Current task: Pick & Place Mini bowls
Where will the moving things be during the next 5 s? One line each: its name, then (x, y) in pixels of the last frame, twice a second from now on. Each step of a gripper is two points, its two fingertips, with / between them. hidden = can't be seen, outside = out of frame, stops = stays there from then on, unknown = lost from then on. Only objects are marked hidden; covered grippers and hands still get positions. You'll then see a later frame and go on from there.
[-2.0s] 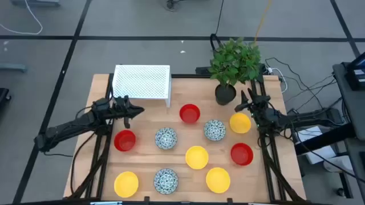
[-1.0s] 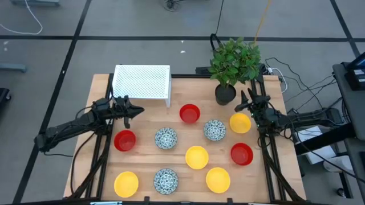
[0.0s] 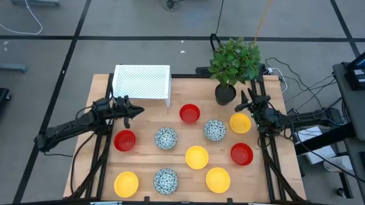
robot's left gripper: (145, 109)/(145, 110) (145, 109)/(145, 110) (145, 109)/(145, 110) (145, 109)/(145, 110) (145, 109)/(145, 110) (145, 109)/(145, 110) (145, 109)/(145, 110) (145, 109)/(145, 110) (145, 109)/(145, 110) (140, 101)/(140, 102) (134, 98)/(134, 99)

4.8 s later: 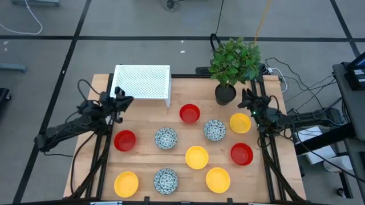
robot's left gripper: (134, 98)/(134, 99) (134, 98)/(134, 99) (134, 98)/(134, 99) (145, 96)/(145, 97) (151, 117)/(151, 117) (161, 121)/(162, 122) (165, 133)/(165, 134) (149, 148)/(150, 150) (131, 149)/(134, 151) (134, 146)/(137, 148) (134, 142)/(138, 143)
robot's right gripper: (243, 89)/(247, 89) (245, 88)/(247, 89) (246, 87)/(247, 89) (246, 86)/(247, 86) (245, 83)/(248, 82) (245, 79)/(249, 77) (231, 91)/(235, 87) (221, 110)/(223, 106) stops

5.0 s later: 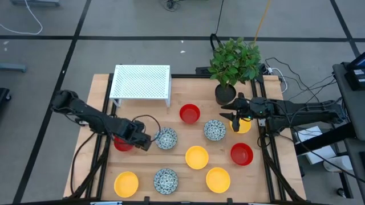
red bowl: (125, 141) (125, 141) (125, 141) (126, 139) (127, 122) (128, 101) (129, 80) (126, 75) (123, 73) stops
robot's left gripper: (134, 142)/(138, 143) (133, 143)/(136, 144) (132, 143)/(136, 144) (134, 143)/(134, 143) (153, 121)/(153, 121) (150, 84)/(150, 84) (140, 83)/(140, 84) (131, 78)/(133, 79) (132, 77)/(137, 81) (155, 90)/(159, 94) (162, 125)/(166, 131)
robot's right gripper: (220, 113)/(221, 108) (220, 113)/(221, 108) (220, 113)/(221, 108) (220, 113)/(221, 107) (219, 112)/(221, 106) (219, 106)/(222, 101) (220, 102)/(223, 98) (221, 97)/(224, 93) stops

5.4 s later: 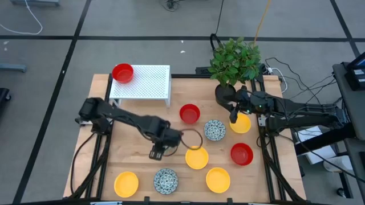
blue patterned bowl: hidden hidden hidden (166, 120) (164, 95) hidden hidden hidden hidden hidden hidden
robot's left gripper: (164, 142)/(162, 149) (164, 144)/(162, 151) (166, 145)/(165, 145) (169, 132)/(169, 133) (159, 99)/(159, 100) (143, 91)/(143, 91) (142, 92)/(142, 93) (140, 90)/(143, 94) (138, 89)/(142, 95) (134, 91)/(139, 96) (139, 112)/(144, 115)

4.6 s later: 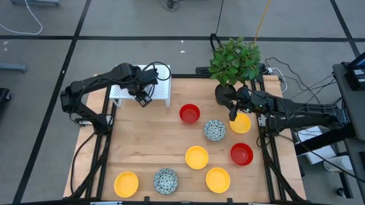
yellow bowl: (126, 184) (126, 184) (126, 184) (126, 184) hidden (127, 181) (132, 162) (155, 133) (168, 120) stops
robot's left gripper: (135, 92)/(140, 97) (140, 117)/(145, 121) (133, 144)/(140, 148) (130, 177)/(138, 179) (129, 193)/(136, 196) (133, 188)/(139, 191) (138, 167)/(138, 167) (161, 140)/(161, 140) (175, 127)/(176, 128) (177, 123)/(181, 128) (196, 113)/(197, 119)
robot's right gripper: (220, 100)/(223, 95) (221, 101)/(223, 96) (221, 101)/(223, 96) (220, 101)/(223, 96) (220, 103)/(222, 99) (219, 110)/(220, 105) (219, 114)/(220, 109) (219, 114)/(220, 109) (219, 105)/(222, 100) (220, 98)/(223, 93) (221, 95)/(224, 90)

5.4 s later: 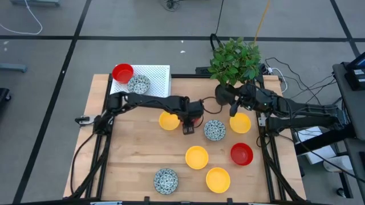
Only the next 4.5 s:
red bowl: (190, 114) (188, 114) hidden (158, 72) (116, 59) (116, 64) (119, 68) (119, 70) (120, 73) (120, 74)
robot's left gripper: (190, 119)/(191, 124) (189, 121)/(189, 121) (191, 115)/(191, 116) (164, 71)/(165, 72) (123, 63)/(123, 63) (127, 67)/(127, 67) (129, 71)/(130, 71) (128, 73)/(129, 73) (127, 76)/(129, 77) (127, 74)/(131, 77)
robot's right gripper: (222, 94)/(225, 89) (222, 94)/(226, 89) (223, 94)/(226, 89) (222, 91)/(225, 86) (213, 90)/(216, 86) (211, 92)/(214, 88) (210, 93)/(213, 89) (210, 93)/(213, 89) (210, 93)/(213, 89) (209, 97)/(211, 92)

